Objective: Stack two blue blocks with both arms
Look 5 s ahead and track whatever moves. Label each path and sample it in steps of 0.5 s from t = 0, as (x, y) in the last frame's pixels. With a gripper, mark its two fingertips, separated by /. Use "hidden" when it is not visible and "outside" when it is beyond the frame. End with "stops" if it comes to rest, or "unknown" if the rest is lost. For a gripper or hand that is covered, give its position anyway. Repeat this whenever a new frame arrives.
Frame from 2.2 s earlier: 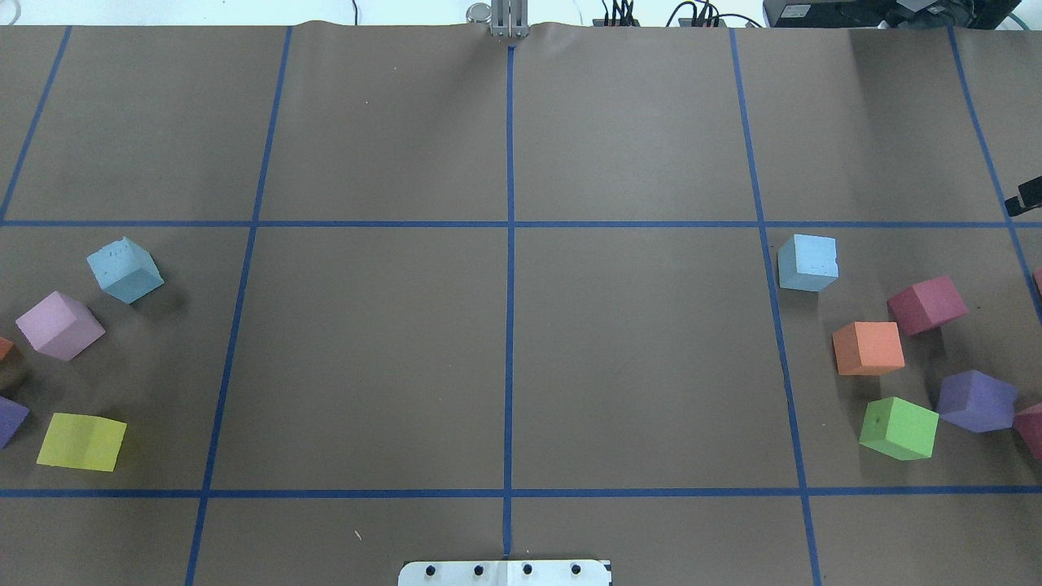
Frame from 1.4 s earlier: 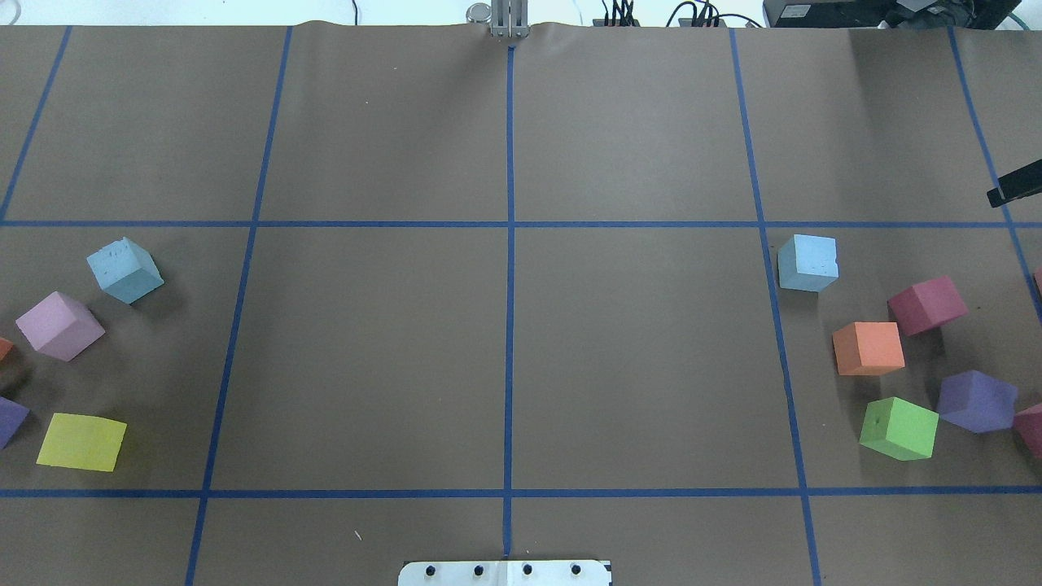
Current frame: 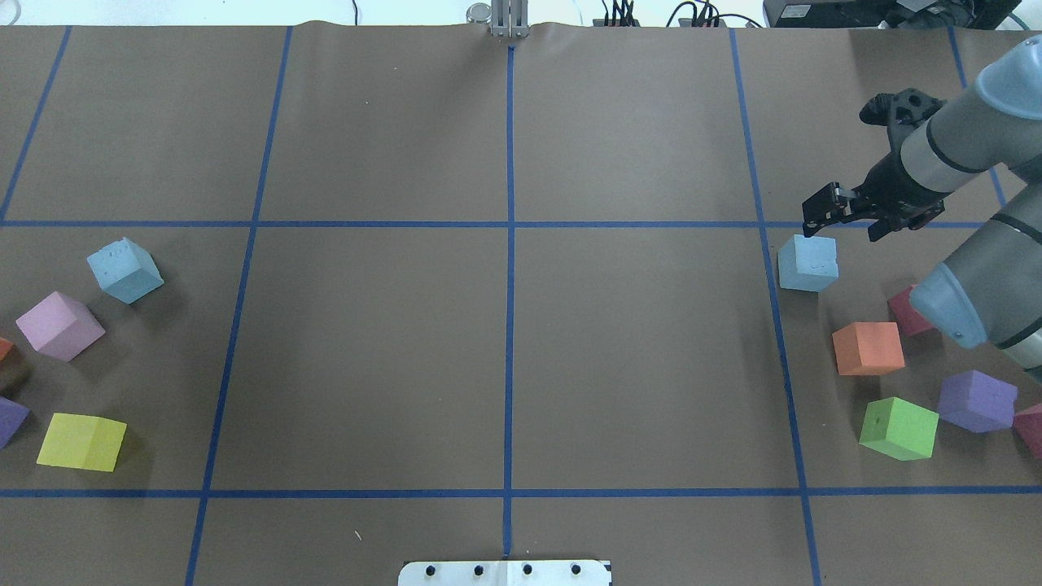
robot's right gripper: (807, 231)/(867, 235) (795, 242)/(854, 240) (795, 246)/(853, 243) (796, 247)/(855, 246) (789, 242)/(848, 242) (783, 238)/(840, 238) (778, 240)/(834, 242) (779, 242)/(835, 244) (784, 248)/(837, 250) (774, 262)/(823, 265) (775, 265)/(817, 266)

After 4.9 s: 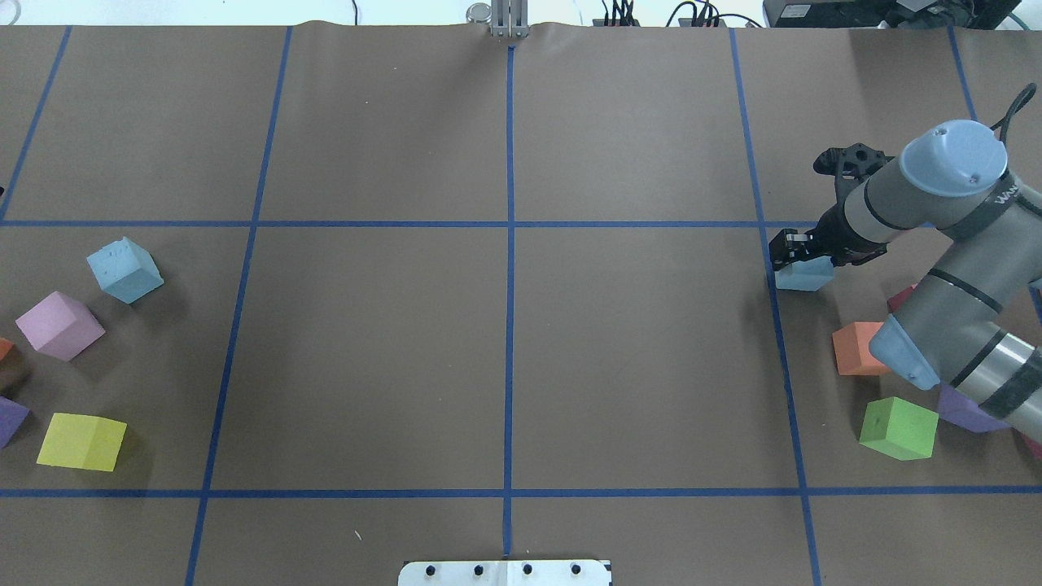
light blue block: (803, 264) (798, 258) (776, 251) (698, 250) (618, 264) (561, 273) (531, 284) (516, 298) (516, 301) (516, 306) (513, 327)
robot's left gripper: outside outside outside/(33, 193) (7, 202)/(72, 201) (40, 219)/(104, 205) (63, 238)/(126, 218) (71, 247)/(133, 228) (83, 256)/(143, 237) (94, 262)/(153, 243) (98, 277)/(155, 260) (117, 280)/(154, 269)
robot's right gripper: (775, 265)/(819, 266) (777, 259)/(811, 260) (756, 249)/(792, 250) (674, 247)/(713, 248) (594, 259)/(633, 263) (541, 267)/(580, 272) (512, 281)/(552, 285) (498, 295)/(538, 298) (497, 297)/(537, 300) (497, 305)/(537, 307) (496, 331)/(535, 332)

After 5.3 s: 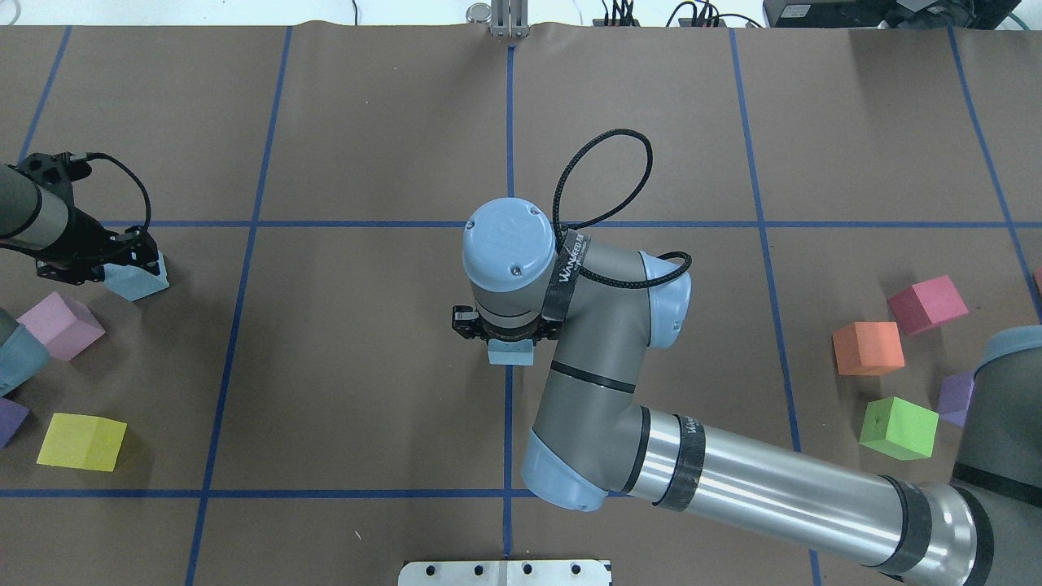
light blue block: (133, 270) (143, 262) (159, 255) (232, 247) (305, 239) (374, 241) (429, 265) (460, 283) (476, 310) (487, 315) (497, 317)
robot's left gripper: (121, 279)/(156, 269) (129, 273)/(163, 263) (140, 264)/(174, 254) (175, 240)/(211, 229) (282, 226)/(319, 218) (357, 242)/(395, 239) (417, 267)/(456, 268) (440, 284)/(480, 288) (456, 310)/(495, 315) (473, 312)/(511, 317) (480, 314)/(517, 320)
robot's right gripper: (494, 338)/(532, 338) (491, 341)/(529, 341) (487, 342)/(528, 342) (484, 315)/(547, 317) (561, 252)/(625, 257) (628, 217)/(691, 219) (658, 207)/(721, 206) stops

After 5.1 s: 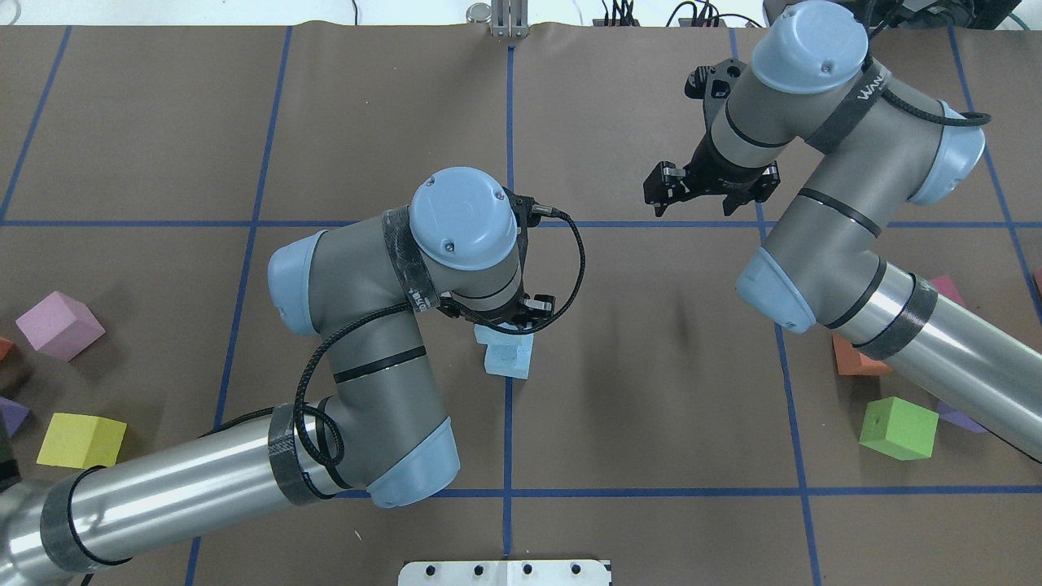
robot's left gripper: (481, 317)/(518, 323) (481, 324)/(522, 330) (480, 330)/(527, 338) (475, 327)/(538, 337) (456, 278)/(523, 288) (326, 167)/(393, 176) (79, 76)/(141, 99) outside outside outside outside
robot's right gripper: (660, 211)/(722, 210) (658, 213)/(721, 211) (657, 213)/(720, 212) (657, 215)/(719, 213) (656, 213)/(718, 211) (727, 180)/(788, 174) (859, 146)/(918, 148) (986, 170)/outside outside outside outside

